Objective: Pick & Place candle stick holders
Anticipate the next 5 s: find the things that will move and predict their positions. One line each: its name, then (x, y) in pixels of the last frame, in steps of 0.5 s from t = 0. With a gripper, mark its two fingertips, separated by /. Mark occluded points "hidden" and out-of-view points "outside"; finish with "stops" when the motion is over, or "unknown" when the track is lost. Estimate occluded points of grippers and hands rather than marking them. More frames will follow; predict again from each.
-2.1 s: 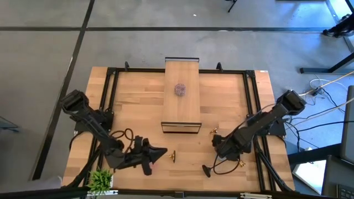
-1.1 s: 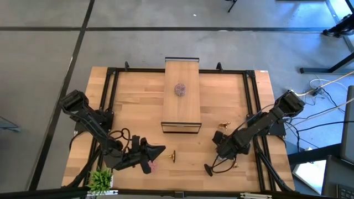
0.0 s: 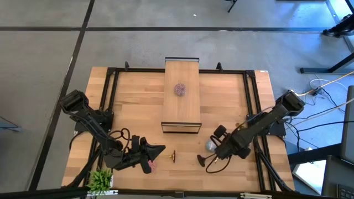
gold candlestick holder: (228, 142) (214, 136) (199, 125) (184, 103) (172, 104) (170, 109) stops
black candlestick holder: (217, 151) (221, 158) (223, 164) (222, 162) (219, 157) (217, 153) (219, 155) (222, 161) (223, 164) (221, 160) (218, 154)
robot's left gripper: (165, 147)/(165, 147) (165, 146)/(165, 146) (168, 142)/(168, 142) (150, 120)/(150, 120) (148, 112)/(147, 114) (159, 107)/(158, 110) (171, 104)/(170, 107) (172, 105)/(171, 108) (172, 104)/(171, 107) (175, 107)/(175, 108) (175, 108)/(175, 109)
robot's right gripper: (229, 142)/(228, 141) (210, 144)/(209, 143) (194, 128)/(194, 127) (177, 105)/(177, 104) (166, 106)/(166, 106) (166, 112)/(166, 111) stops

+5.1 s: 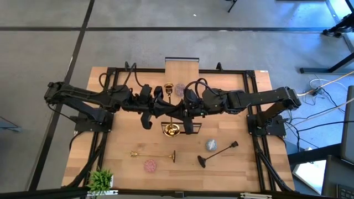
gold candlestick holder: (171, 111) (169, 112) (166, 112) (161, 103) (160, 83) (162, 69) (169, 66) (176, 63) (180, 62) (181, 64) (182, 66)
black candlestick holder: (217, 153) (217, 154) (221, 160) (223, 164) (221, 160) (220, 158) (220, 159) (221, 160) (222, 162) (222, 162) (220, 158)
robot's left gripper: (175, 109)/(175, 110) (174, 109)/(174, 109) (171, 109)/(171, 110) (167, 98)/(167, 98) (164, 76)/(164, 76) (166, 60)/(167, 61) (176, 59)/(176, 59) (183, 58)/(183, 58) (184, 59)/(184, 60) (186, 61)/(186, 62) (186, 64)/(186, 64)
robot's right gripper: (166, 112)/(166, 110) (167, 119)/(167, 112) (171, 126)/(171, 120) (183, 124)/(183, 118) (199, 117)/(199, 111) (202, 125)/(201, 118) (207, 113)/(208, 106) (207, 108)/(208, 102) stops

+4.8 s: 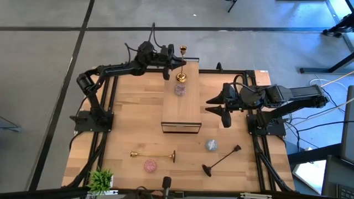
black candlestick holder: (221, 160) (218, 155) (217, 154) (220, 158) (221, 161) (223, 163) (220, 158) (217, 154) (218, 156) (221, 160) (222, 162)
robot's left gripper: (186, 63)/(186, 63) (186, 64)/(186, 64) (186, 64)/(186, 64) (186, 64)/(186, 64) (186, 65)/(185, 67) (186, 64)/(185, 68) (185, 67)/(184, 71) (176, 66)/(177, 71) (157, 80)/(158, 84) (155, 95)/(157, 98) (155, 116)/(156, 120)

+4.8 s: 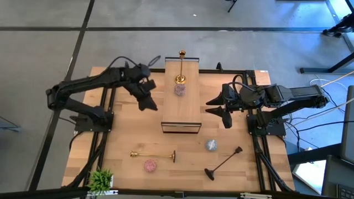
black candlestick holder: (223, 163) (222, 161) (219, 157) (218, 154) (220, 157) (222, 162) (222, 163) (220, 158) (218, 154) (220, 157) (221, 160)
robot's left gripper: (156, 107)/(157, 110) (153, 130)/(153, 134) (155, 143)/(156, 149) (154, 155)/(155, 162) (155, 151)/(159, 156) (149, 155)/(154, 158) (136, 164)/(139, 167) (138, 163)/(140, 165) (137, 170)/(137, 170) (139, 172)/(139, 172) (138, 165)/(138, 165)
robot's right gripper: (206, 111)/(206, 104) (205, 111)/(206, 105) (194, 122)/(195, 117) (186, 130)/(187, 125) (187, 131)/(187, 126) (187, 133)/(188, 129) (189, 135)/(190, 131) (189, 135)/(190, 130) (189, 131)/(190, 126) stops

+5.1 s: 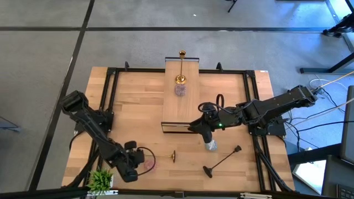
robot's left gripper: (140, 163)/(140, 163) (141, 161)/(141, 163) (142, 158)/(142, 167) (149, 161)/(147, 173) (153, 162)/(150, 173) (154, 162)/(150, 174) (153, 160)/(149, 174) stops

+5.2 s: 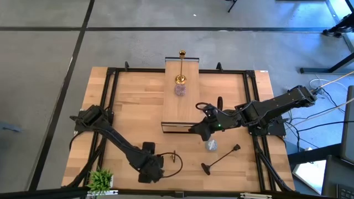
pink glass candle holder: hidden (155, 145) (165, 136) (175, 127) (175, 127) (176, 127) (176, 127) (176, 127) (177, 125) (189, 118) (205, 110)
robot's left gripper: (151, 156)/(150, 168) (156, 137)/(159, 149) (165, 123)/(168, 135) (176, 119)/(180, 132) (178, 118)/(181, 130) (178, 119)/(180, 131) (180, 119)/(182, 131) (180, 118)/(183, 131) (176, 117)/(180, 132) (160, 114)/(166, 129) (152, 120)/(160, 134)
robot's right gripper: (189, 130)/(191, 128) (189, 128)/(192, 126) (188, 126)/(192, 125) (184, 126)/(189, 125) (176, 127)/(181, 127) (175, 124)/(180, 124) (175, 123)/(180, 124) (176, 124)/(180, 124) (177, 125)/(180, 125) (178, 124)/(181, 124) (205, 108)/(208, 108)

